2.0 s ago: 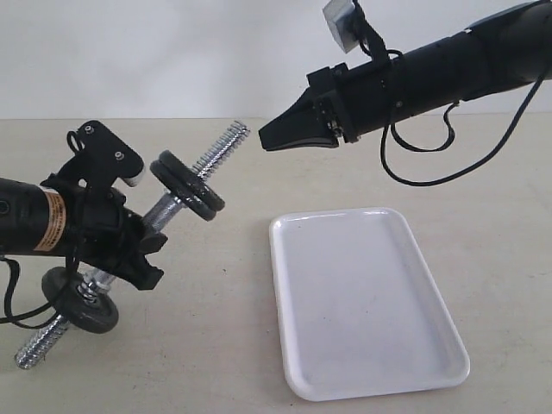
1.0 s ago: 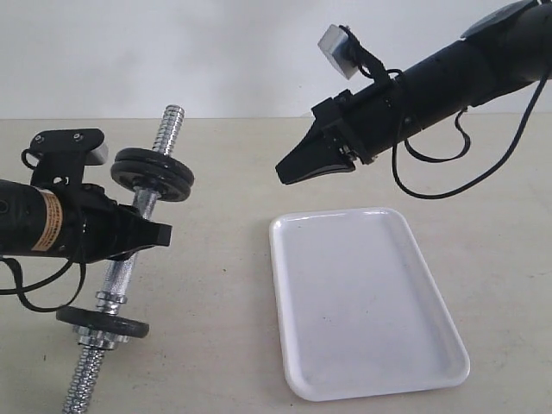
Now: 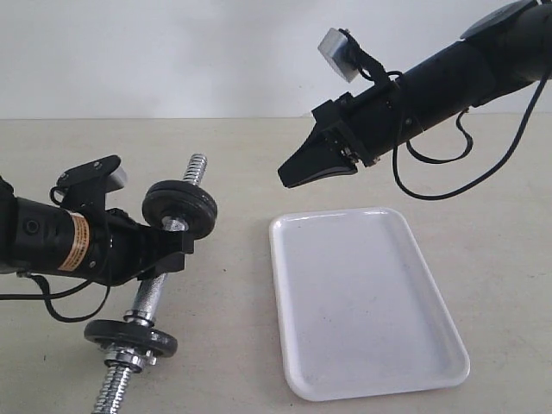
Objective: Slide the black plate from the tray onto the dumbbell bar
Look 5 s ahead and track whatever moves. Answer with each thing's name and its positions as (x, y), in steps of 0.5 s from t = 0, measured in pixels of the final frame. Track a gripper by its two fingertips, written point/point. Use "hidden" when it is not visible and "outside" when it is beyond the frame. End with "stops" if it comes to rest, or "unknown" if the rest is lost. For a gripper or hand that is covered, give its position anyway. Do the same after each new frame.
chrome dumbbell with black plates: (154, 276) (155, 276) (174, 288) (184, 292) (187, 293) (198, 298) (202, 295) (211, 294) (219, 295) (220, 290) (221, 290)
robot's left gripper: (167, 258)/(185, 256) (166, 258)/(183, 253) (172, 266)/(190, 261) (201, 279)/(218, 274) (191, 275)/(208, 267) (210, 289)/(226, 280) (211, 284)/(227, 275) (221, 287)/(235, 277) (231, 290)/(245, 281) (231, 284)/(245, 275) (231, 283)/(245, 274)

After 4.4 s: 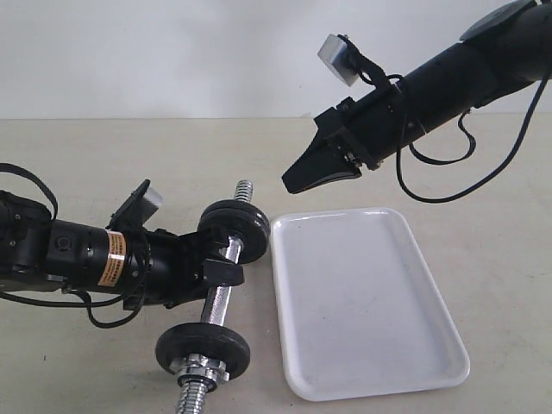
chrome dumbbell with black plates: (220, 291) (221, 290) (222, 289) (241, 288) (300, 291) (314, 293) stops
white rectangular tray: (362, 302) (362, 302) (362, 302) (372, 305) (413, 311) (426, 311) stops
robot's left gripper: (231, 284)/(245, 275) (231, 283)/(245, 274) (231, 282)/(245, 274) (233, 279)/(251, 268) (253, 255)/(268, 243) (252, 244)/(264, 234) (262, 167)/(264, 166) outside/(149, 1) outside outside outside
robot's right gripper: (285, 186)/(285, 186) (285, 186)/(285, 186) (285, 186)/(285, 186) (285, 187)/(285, 187) (286, 187)/(286, 187) (286, 186)/(286, 186) (310, 94)/(310, 94) outside outside outside outside

